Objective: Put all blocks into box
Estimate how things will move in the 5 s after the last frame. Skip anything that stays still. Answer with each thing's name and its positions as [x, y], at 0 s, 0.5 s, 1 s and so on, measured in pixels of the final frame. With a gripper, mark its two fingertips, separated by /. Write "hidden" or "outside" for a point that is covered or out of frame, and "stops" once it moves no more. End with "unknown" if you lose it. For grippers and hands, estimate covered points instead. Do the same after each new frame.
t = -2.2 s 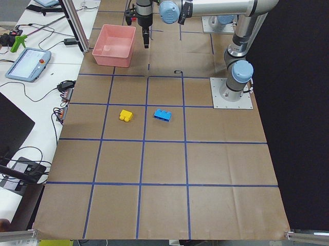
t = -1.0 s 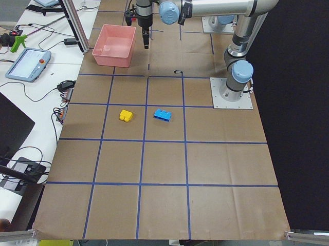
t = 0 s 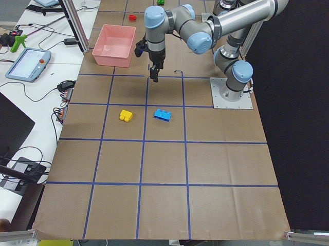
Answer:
blue block: [162, 115] [162, 115] [162, 115] [162, 115] [162, 115] [162, 115] [162, 116] [162, 116] [159, 116] [153, 113] [135, 84]
robot's left gripper: [156, 82]/[161, 70] [169, 97]/[176, 85] [162, 108]/[168, 96] [158, 114]/[163, 102] [157, 118]/[162, 107] [157, 121]/[162, 110] [159, 121]/[164, 110] [159, 119]/[162, 112] [159, 121]/[163, 114] [150, 119]/[154, 112] [132, 95]/[134, 87]
robot's right gripper: outside outside outside outside outside outside outside outside outside outside [161, 2]/outside

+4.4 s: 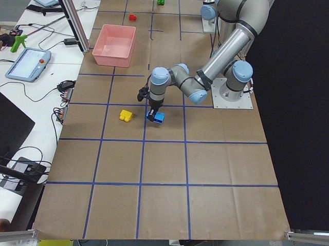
blue block: [156, 117] [137, 88] [118, 58] [112, 45] [113, 43] [113, 45] [113, 51] [113, 54] stops
green block: [160, 2] [160, 2] [160, 2] [160, 2] [160, 2] hidden hidden hidden [114, 4] [111, 15] [110, 29]
robot's left gripper: [152, 121]/[156, 113] [134, 99]/[137, 91] [114, 64]/[115, 57] [107, 43]/[107, 35] [111, 45]/[112, 38] [110, 46]/[112, 38] [109, 41]/[110, 31] [108, 49]/[107, 38] [106, 77]/[107, 65] [110, 102]/[116, 90] [112, 111]/[120, 100]
robot's right gripper: outside [161, 1]/outside [160, 3]/outside [161, 4]/outside [161, 4]/outside [163, 2]/outside outside outside [119, 6]/[116, 3] [113, 23]/[110, 20] [113, 27]/[109, 23]

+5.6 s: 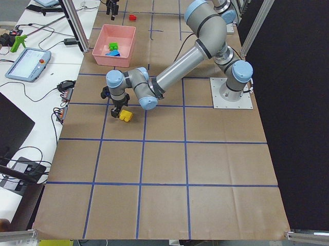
yellow block: [126, 116] [126, 116] [126, 117] [125, 117] [125, 117] [121, 113] [113, 94] [108, 66] [110, 42] [112, 42] [114, 47]
robot's left gripper: [119, 117]/[126, 106] [123, 123]/[130, 112] [122, 122]/[129, 112] [122, 121]/[127, 114] [122, 121]/[127, 114] [120, 120]/[125, 112] [109, 100]/[114, 93] [103, 63]/[106, 56] [108, 43]/[109, 36] [110, 42]/[112, 34] [109, 42]/[110, 32]
robot's right gripper: [113, 20]/[108, 15] [116, 7]/[115, 1] [124, 8]/[125, 1] [129, 14]/[130, 8] [133, 20]/[134, 13] [132, 20]/[134, 14] [132, 21]/[133, 15] [132, 19]/[133, 17] [129, 12]/[130, 9] [127, 6]/[127, 3] [123, 10]/[123, 7]

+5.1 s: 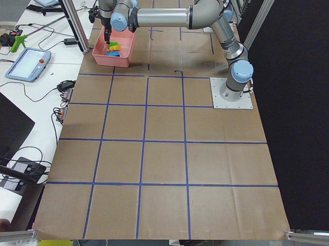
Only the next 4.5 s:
red block: hidden hidden [111, 22] [111, 27] [111, 33] [111, 37] stops
robot's left gripper: [109, 44]/[110, 33] [123, 50]/[124, 39] [138, 50]/[139, 40] [144, 42]/[146, 32] stops
robot's right gripper: [121, 12]/[121, 9] [117, 25]/[117, 22] [111, 26]/[111, 22] [110, 25]/[109, 18] [111, 25]/[110, 18] [119, 16]/[119, 10] [139, 4]/outside [161, 1]/outside [168, 2]/outside [168, 3]/outside

